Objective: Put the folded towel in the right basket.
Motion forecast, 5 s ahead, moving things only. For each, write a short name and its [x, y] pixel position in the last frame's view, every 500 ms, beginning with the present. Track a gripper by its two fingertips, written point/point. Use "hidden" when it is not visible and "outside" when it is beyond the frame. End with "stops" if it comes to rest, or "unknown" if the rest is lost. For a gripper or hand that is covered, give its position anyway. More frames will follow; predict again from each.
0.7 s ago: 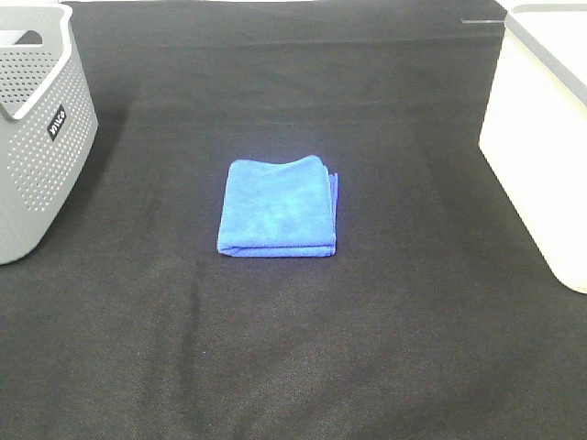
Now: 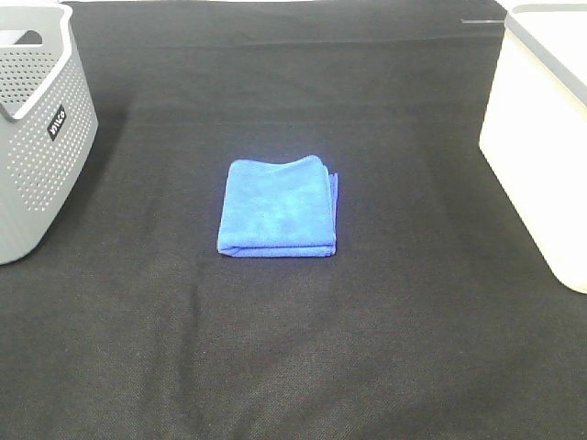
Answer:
black robot gripper: outside outside outside outside outside outside outside outside [423, 63]/[498, 110] [316, 123]/[384, 153] [297, 160]/[354, 185]

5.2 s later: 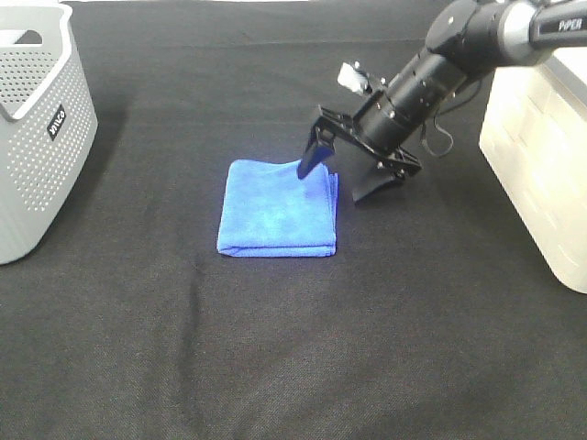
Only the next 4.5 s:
folded blue towel: [278, 207] [268, 211] [296, 174] [379, 78] [440, 7] hidden hidden hidden hidden hidden
black robot gripper: [300, 178]/[354, 201] [269, 202]/[312, 216] [250, 216]/[286, 225] outside outside outside outside outside outside outside

